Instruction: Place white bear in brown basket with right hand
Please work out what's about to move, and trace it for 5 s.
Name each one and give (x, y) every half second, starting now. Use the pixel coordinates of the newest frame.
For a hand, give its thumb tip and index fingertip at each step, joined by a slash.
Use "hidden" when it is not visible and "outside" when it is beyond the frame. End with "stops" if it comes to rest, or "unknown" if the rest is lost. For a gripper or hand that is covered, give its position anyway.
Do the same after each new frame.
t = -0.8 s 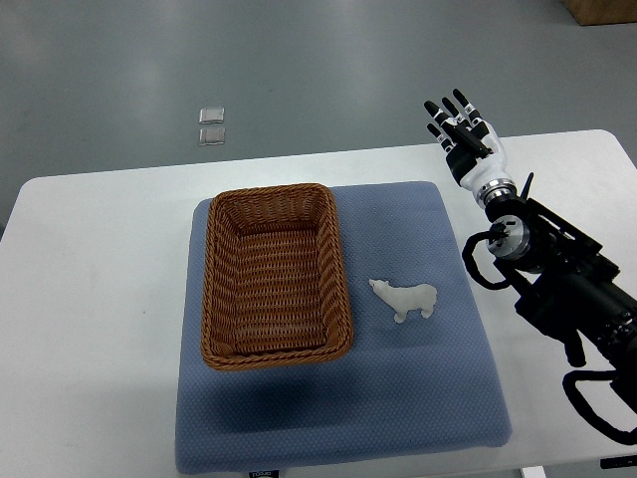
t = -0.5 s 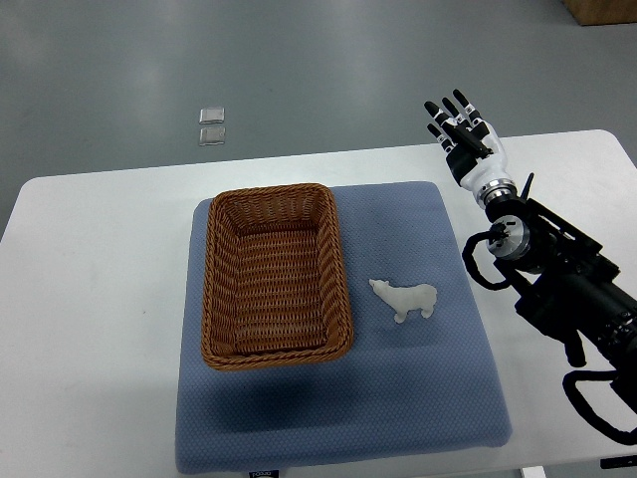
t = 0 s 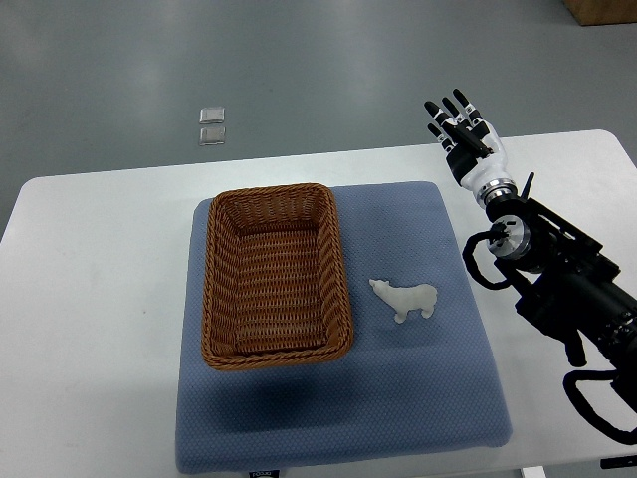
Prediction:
black and white robot hand: (445, 125)/(456, 91) (451, 119)/(465, 83) (386, 128)/(409, 74) (429, 189)/(400, 140) (454, 235)/(396, 188) (452, 260)/(400, 211) (443, 285)/(395, 235) (418, 308)/(370, 257) (426, 314)/(374, 264) (429, 313)/(375, 272) (417, 311)/(378, 279)

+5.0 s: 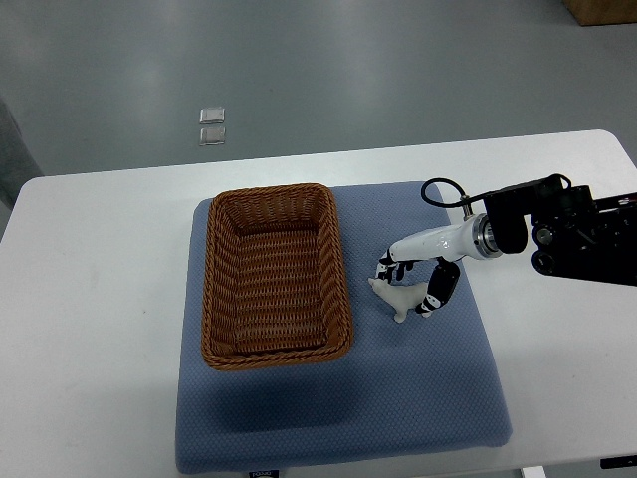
white toy bear: (403, 299) (400, 298) (381, 239) (336, 193) (272, 242) (268, 262) (279, 261) (286, 261) stops
black and white robot hand: (417, 311)/(378, 279) (410, 308)/(381, 280) (391, 251)/(363, 222) (347, 205)/(316, 177) (285, 254)/(253, 230) (279, 274)/(249, 249) (292, 276)/(246, 242) (294, 246)/(253, 198) (279, 166)/(276, 97) (364, 133)/(399, 94) (403, 136)/(441, 114)

